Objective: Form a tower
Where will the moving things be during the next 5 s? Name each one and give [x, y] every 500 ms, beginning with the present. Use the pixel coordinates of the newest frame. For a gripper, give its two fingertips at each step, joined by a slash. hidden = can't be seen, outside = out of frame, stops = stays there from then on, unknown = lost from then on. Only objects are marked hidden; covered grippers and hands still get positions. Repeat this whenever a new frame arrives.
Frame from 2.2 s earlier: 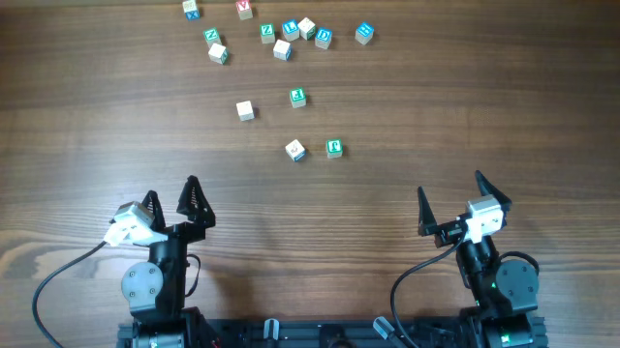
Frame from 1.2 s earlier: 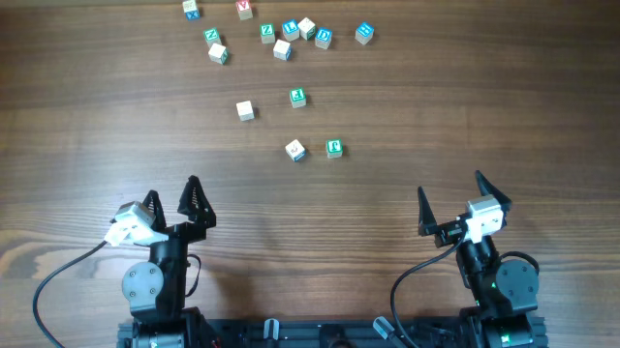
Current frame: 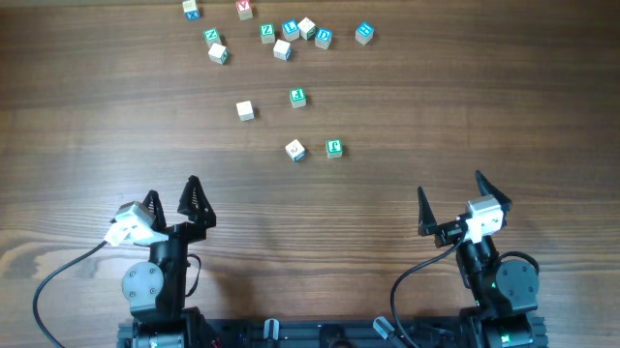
robot's left gripper: [155, 192]/[193, 178] [155, 192]/[193, 178] [155, 192]/[193, 178] [155, 192]/[193, 178] [155, 192]/[193, 178] [155, 192]/[193, 178] [155, 192]/[193, 178] [158, 191]/[196, 178] [179, 200]/[214, 186] [183, 205]/[217, 190] [183, 205]/[218, 190]

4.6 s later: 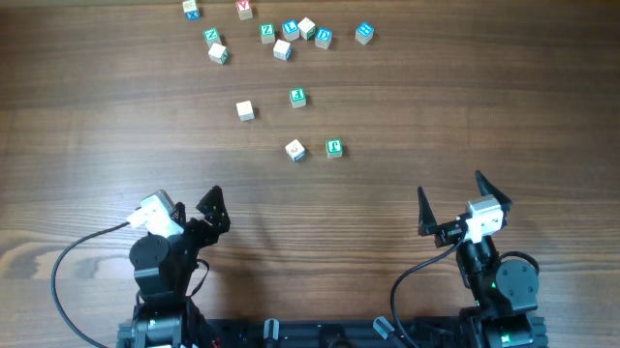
robot's left gripper: [182, 205]/[217, 190] [184, 205]/[218, 190] [184, 205]/[218, 190] [184, 205]/[218, 190] [184, 205]/[218, 190] [184, 205]/[218, 190] [184, 205]/[218, 190] [175, 207]/[209, 189] [182, 203]/[216, 188] [164, 153]/[204, 129] [256, 148]/[271, 140]

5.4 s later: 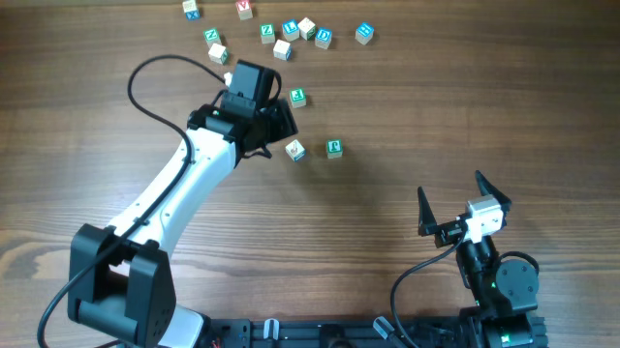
white block with blue side: [295, 150] [295, 150] hidden [284, 168] [284, 168] [284, 168] hidden hidden hidden hidden hidden
robot's left gripper: [264, 130]/[290, 121] [276, 142]/[308, 134] [279, 153]/[296, 149] [279, 160]/[290, 159] [268, 167]/[299, 165] [312, 125]/[346, 124] [323, 140]/[347, 141] [326, 142]/[337, 142] [324, 141]/[339, 141] [325, 149]/[336, 149] [323, 152]/[335, 152]

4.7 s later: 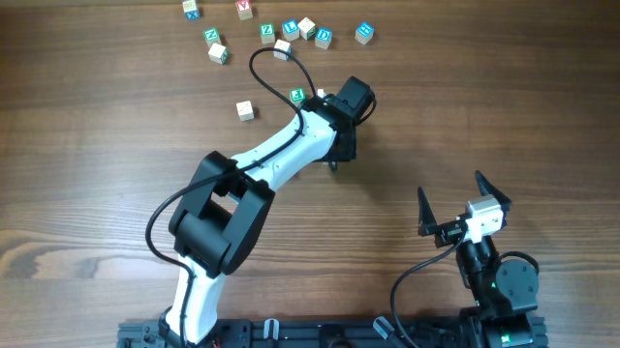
robot's left gripper: [321, 151]/[338, 151] [321, 152]/[337, 152] [321, 153]/[335, 153] [323, 148]/[334, 148] [288, 158]/[299, 157] [278, 158]/[290, 156] [276, 164]/[291, 162] [277, 163]/[289, 162] [278, 161]/[289, 160] [268, 163]/[297, 161] [272, 168]/[295, 164]

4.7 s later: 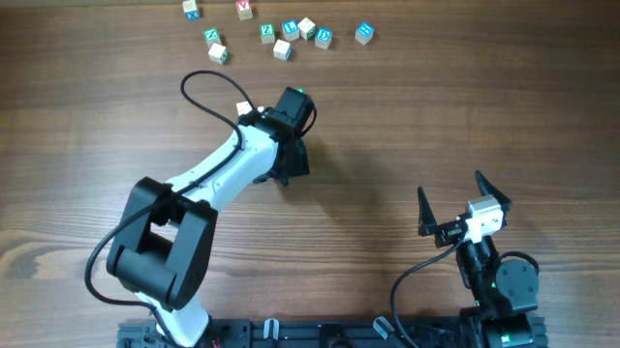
robot's left gripper: [267, 171]/[296, 167] [274, 169]/[294, 166] [270, 167]/[298, 166] [253, 100]/[283, 95] [233, 109]/[263, 101] [237, 110]/[253, 106] [242, 117]/[254, 114] [243, 126]/[258, 123] [240, 125]/[261, 119] [244, 124]/[258, 120] [244, 100]/[253, 98]

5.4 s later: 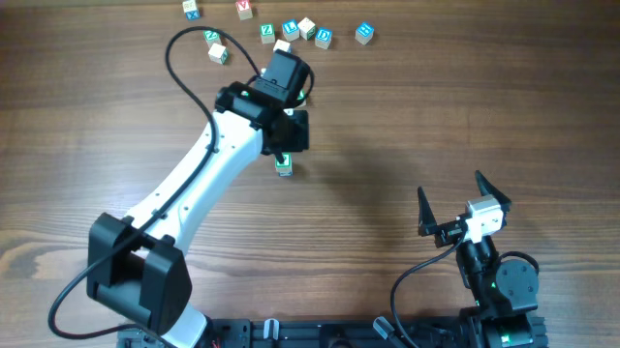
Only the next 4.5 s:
robot's left gripper: [282, 139]/[295, 139] [279, 152]/[293, 151] [277, 154]/[291, 154] [276, 154]/[290, 154] [271, 155]/[293, 154] [271, 157]/[289, 157] [234, 122]/[267, 114] [156, 114]/[194, 87] stops

